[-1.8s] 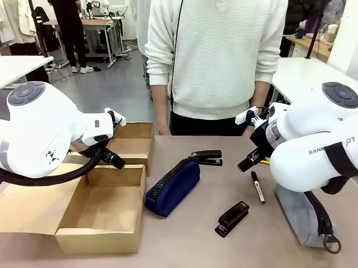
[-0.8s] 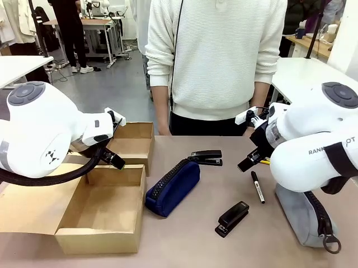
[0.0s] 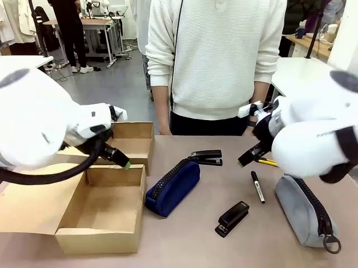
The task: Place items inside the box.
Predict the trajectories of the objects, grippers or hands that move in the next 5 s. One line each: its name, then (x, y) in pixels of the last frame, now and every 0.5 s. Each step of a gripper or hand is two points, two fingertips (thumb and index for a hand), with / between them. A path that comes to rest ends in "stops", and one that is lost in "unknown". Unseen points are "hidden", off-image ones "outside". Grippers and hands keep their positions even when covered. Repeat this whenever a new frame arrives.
black stapler: (232, 219) (232, 219) (232, 219) (232, 219) (232, 219) (232, 219) (224, 189) (210, 138) (162, 116) (120, 145) (119, 146)
hand on the left: (172, 141)/(167, 150) (171, 141)/(166, 150) (171, 141)/(166, 150) (170, 141)/(165, 150) (169, 140)/(164, 149) (167, 139)/(162, 148) (177, 128)/(173, 141) (194, 112)/(193, 131) (170, 113)/(163, 125) (126, 146)/(115, 150) (160, 118)/(153, 121)
hand on the right: (241, 140)/(245, 149) (241, 140)/(244, 149) (240, 140)/(244, 149) (238, 139)/(243, 148) (234, 134)/(237, 143) (228, 174)/(232, 186) (219, 176)/(226, 189) (206, 132)/(216, 142) (192, 97)/(189, 108) (233, 137)/(237, 146) (227, 138)/(230, 147)
robot's left gripper: (130, 167)/(111, 157) (67, 129)/(56, 135) outside outside outside stops
robot's right gripper: (261, 154)/(241, 164) (315, 138)/(296, 127) outside outside outside outside outside outside (325, 145)/(314, 127) (303, 151)/(285, 143) (284, 147)/(267, 149)

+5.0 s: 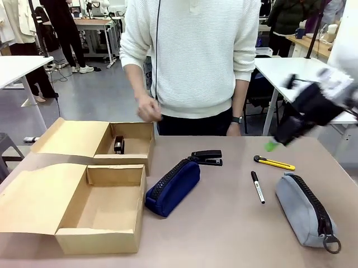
yellow utility knife: (274, 163) (274, 163) (274, 163) (274, 163) (274, 163) (274, 163) (275, 161) (267, 149) hidden (162, 113) (146, 133)
hand on the left: (160, 118)/(153, 121) (148, 137)/(143, 145) (147, 138)/(143, 146) (148, 137)/(144, 146) (159, 137)/(155, 145) (167, 137)/(162, 146) (168, 138)/(163, 146) (178, 131)/(174, 139) (196, 120)/(193, 127) (177, 110)/(172, 117) (146, 127)/(139, 133)
hand on the right: (227, 138)/(230, 147) (224, 140)/(228, 149) (226, 140)/(229, 149) (228, 139)/(232, 148) (231, 136)/(235, 145) (251, 151)/(264, 157) (272, 164)/(292, 170) (268, 150)/(284, 158) (243, 131)/(254, 139) (229, 129)/(233, 137) (235, 136)/(239, 144)
robot's right gripper: (284, 147)/(267, 149) (227, 121)/(217, 135) (214, 139)/(213, 154) (213, 150)/(215, 163) (210, 158)/(211, 168) (210, 164)/(210, 169) (210, 166)/(210, 168) stops

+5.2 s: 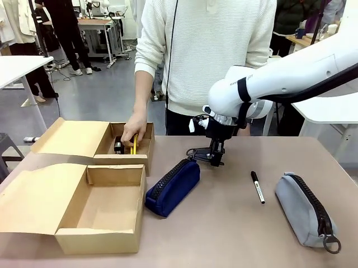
black stapler: (209, 156) (238, 148) (244, 151) (234, 161) (199, 169) (145, 176) (115, 189) (103, 200) (96, 209) (92, 222) (118, 228)
hand on the left: (139, 141)/(130, 146) (153, 122)/(147, 126) (156, 121)/(152, 126) (152, 133)/(148, 140) outside outside outside (168, 137)/(163, 146) stops
hand on the right: (237, 138)/(241, 147) (234, 138)/(238, 147) outside outside outside (225, 139)/(229, 148) (226, 139)/(230, 148) (232, 137)/(236, 146) (245, 142)/(258, 151) (276, 157)/(309, 166) (293, 184)/(315, 190)
robot's right gripper: (211, 166)/(211, 166) (232, 155)/(232, 155) (257, 171)/(257, 171) (253, 178)/(253, 178) (167, 193)/(167, 193) (121, 192)/(121, 192) (111, 203)/(111, 203) (102, 214)/(102, 214) (114, 209)/(89, 211) (117, 205)/(84, 208) (116, 201)/(79, 203)

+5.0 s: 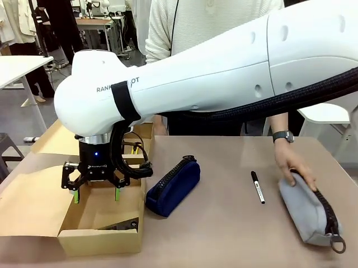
gray pencil case: (310, 210) (260, 131) (206, 116) (176, 121) (156, 133) (140, 142) stops
hand on the left: (167, 137)/(162, 146) (189, 116)/(185, 124) (198, 119)/(197, 131) outside outside (149, 135)/(134, 139) (154, 120)/(145, 125) (155, 121)/(150, 127) (150, 137)/(146, 145) (148, 137)/(144, 146) (152, 138)/(147, 146)
hand on the right: (293, 184)/(315, 190) (263, 114)/(280, 126) (226, 108)/(233, 118) (225, 114)/(226, 124) (231, 127)/(233, 136) (235, 137)/(239, 146) (234, 138)/(238, 147) (228, 138)/(232, 147) (223, 138)/(227, 147) stops
robot's right gripper: (116, 201)/(79, 203) (115, 198)/(78, 199) (129, 208)/(84, 215) (209, 229)/(166, 239) (211, 229)/(168, 236) (265, 198)/(234, 182) (265, 198)/(234, 182) (265, 198)/(234, 182) (289, 194)/(266, 169) (356, 168)/(354, 132) (353, 170)/(350, 134)

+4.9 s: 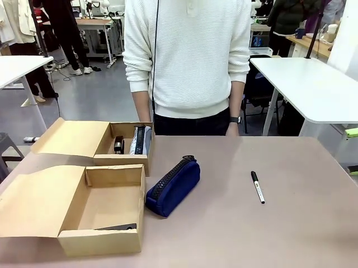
black and white marker: (258, 187) (258, 187) (258, 187) (258, 187) (242, 162) (199, 122) (134, 124) (123, 139) (126, 146) stops
hand on the left: (151, 138)/(147, 146) (156, 137)/(151, 145) (166, 137)/(161, 146) (164, 136)/(160, 145) (174, 135)/(168, 139) (187, 114)/(189, 124) (139, 121)/(136, 130) (130, 133)/(128, 142) (130, 132)/(127, 143) (139, 113)/(136, 123) (168, 130)/(162, 138)
hand on the right: (225, 138)/(229, 147) (225, 137)/(229, 146) (225, 123)/(223, 131) (251, 186)/(262, 198) (242, 160)/(248, 170) (205, 117)/(206, 125) (219, 127)/(222, 132) (238, 137)/(242, 145) (239, 138)/(243, 147) (237, 138)/(241, 147) (230, 138)/(234, 147)
robot's right gripper: (350, 170)/(347, 135) (355, 169)/(353, 134) (355, 170)/(352, 134) (321, 143)/(306, 116) outside outside (281, 155)/(257, 130) (253, 151)/(226, 131) (210, 168)/(175, 153) (196, 181)/(164, 171) (185, 182)/(158, 170)

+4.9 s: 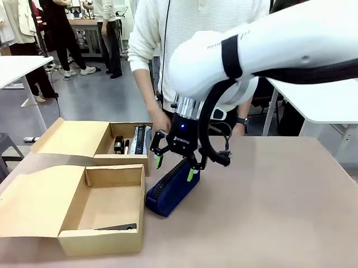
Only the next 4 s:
navy blue pencil case: (173, 187) (173, 187) (173, 187) (174, 190) (176, 190) (183, 185) (190, 180) (255, 181) (261, 182)
cardboard box with lid: (101, 145) (101, 145) (101, 145) (101, 145) (101, 145) (101, 145) (101, 145) (103, 138) (124, 140)
hand on the left: (171, 128)/(165, 137) (155, 134)/(151, 143) (147, 138)/(143, 146) (147, 138)/(143, 146) (151, 137)/(147, 145) (130, 128)/(126, 137) (103, 117)/(100, 126) (93, 98)/(95, 109) (132, 92)/(119, 107)
hand on the right: (231, 138)/(235, 147) (227, 139)/(231, 148) (225, 140)/(229, 149) (226, 140)/(230, 149) (228, 139)/(232, 148) (171, 132)/(169, 143) (100, 124)/(90, 138) (82, 132)/(75, 153) (123, 116)/(107, 137)
robot's right gripper: (189, 181)/(160, 169) (186, 191)/(162, 179) (188, 194)/(165, 182) (178, 192)/(175, 191) (179, 192)/(175, 190) (180, 187)/(179, 186) (189, 181)/(187, 180) (249, 186)/(249, 185) (257, 185)/(256, 183)

